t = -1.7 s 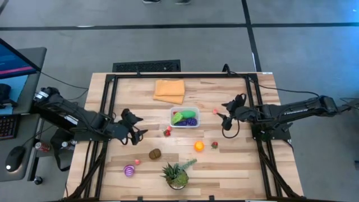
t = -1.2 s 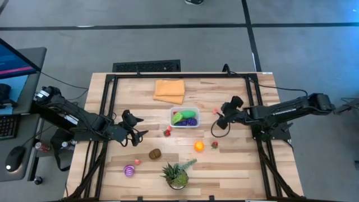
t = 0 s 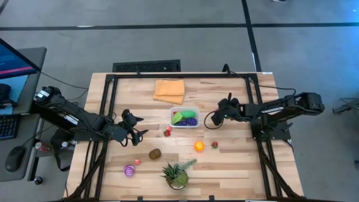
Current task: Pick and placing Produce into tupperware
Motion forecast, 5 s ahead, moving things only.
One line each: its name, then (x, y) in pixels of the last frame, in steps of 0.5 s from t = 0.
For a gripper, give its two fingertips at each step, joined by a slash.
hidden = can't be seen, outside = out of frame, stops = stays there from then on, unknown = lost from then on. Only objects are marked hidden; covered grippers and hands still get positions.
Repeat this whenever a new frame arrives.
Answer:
small pink peach: hidden (217, 111) (217, 111) hidden hidden hidden hidden (201, 110) (199, 111) (197, 113) (195, 115)
robot's right gripper: (214, 112)/(220, 106) (215, 112)/(222, 107) (215, 112)/(221, 108) (213, 112)/(219, 107) (214, 111)/(218, 108) (213, 111)/(216, 108) (206, 107)/(208, 104) (197, 113)/(199, 109) (195, 116)/(196, 112) (193, 114)/(195, 111) (191, 114)/(193, 111)

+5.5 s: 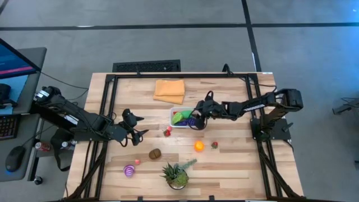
robot's left gripper: (145, 119)/(149, 129) (146, 120)/(149, 131) (146, 121)/(150, 131) (151, 124)/(152, 136) (156, 123)/(159, 134) (162, 127)/(165, 137) (167, 128)/(170, 138) (167, 128)/(169, 137) (167, 129)/(168, 134) stops
robot's right gripper: (192, 114)/(194, 109) (191, 113)/(194, 105) (203, 116)/(206, 108) (209, 124)/(211, 116) (212, 126)/(215, 118) stops

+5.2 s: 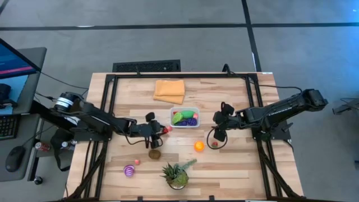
red strawberry: (165, 131) (167, 122) (169, 114) (172, 111) stops
robot's left gripper: (166, 128)/(166, 132) (166, 116)/(168, 121) (169, 108)/(170, 113) (174, 109)/(175, 113) (174, 107)/(175, 111) (174, 108)/(175, 113) (174, 106)/(176, 113) (173, 102)/(175, 109) (172, 103)/(174, 111) (170, 119)/(169, 127) (168, 121)/(168, 129)
robot's right gripper: (212, 127)/(215, 118) (211, 127)/(214, 118) (211, 127)/(213, 118) (210, 126)/(213, 118) (212, 127)/(214, 119) (211, 128)/(214, 119) (211, 128)/(214, 119) (211, 128)/(214, 119) (211, 132)/(213, 124) (215, 144)/(216, 136) (216, 146)/(216, 137)

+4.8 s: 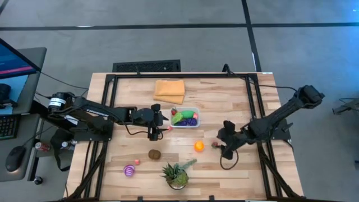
red strawberry: (214, 145) (214, 144) (214, 144) (214, 144) (214, 144) hidden hidden hidden hidden hidden (194, 111)
robot's right gripper: (216, 146)/(217, 137) (216, 147)/(216, 138) (214, 148)/(215, 139) (212, 147)/(213, 138) (213, 146)/(213, 140) (213, 145)/(213, 140) (211, 141)/(211, 136) (208, 134)/(208, 129) (199, 122)/(199, 117) (193, 110)/(194, 105) (194, 109)/(194, 105)

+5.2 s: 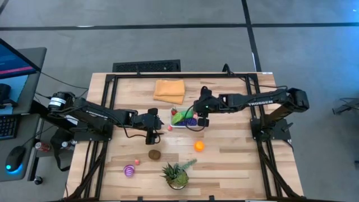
robot's left gripper: (164, 125)/(164, 133) (154, 125)/(154, 134) (145, 123)/(146, 132) (146, 121)/(148, 130) (149, 119)/(151, 127) (155, 119)/(157, 127) (164, 123)/(166, 131) (168, 124)/(169, 131) stops
robot's right gripper: (194, 110)/(194, 106) (196, 118)/(196, 113) (202, 114)/(203, 110) (213, 119)/(214, 114) (216, 126)/(216, 121) stops

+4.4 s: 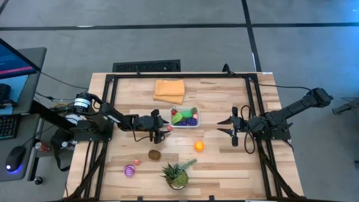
small pink peach: (169, 128) (169, 128) (169, 128) (169, 128) (169, 128) (169, 128) (167, 127) (164, 122) (166, 121) (170, 122) (174, 122)
robot's left gripper: (169, 123)/(170, 131) (169, 124)/(170, 131) (170, 124)/(171, 132) (170, 125)/(170, 131) (170, 126)/(170, 129) (170, 126)/(170, 129) (169, 126)/(169, 129) (163, 121)/(163, 124) (166, 118)/(166, 121) (174, 121)/(174, 124) (176, 121)/(176, 124)

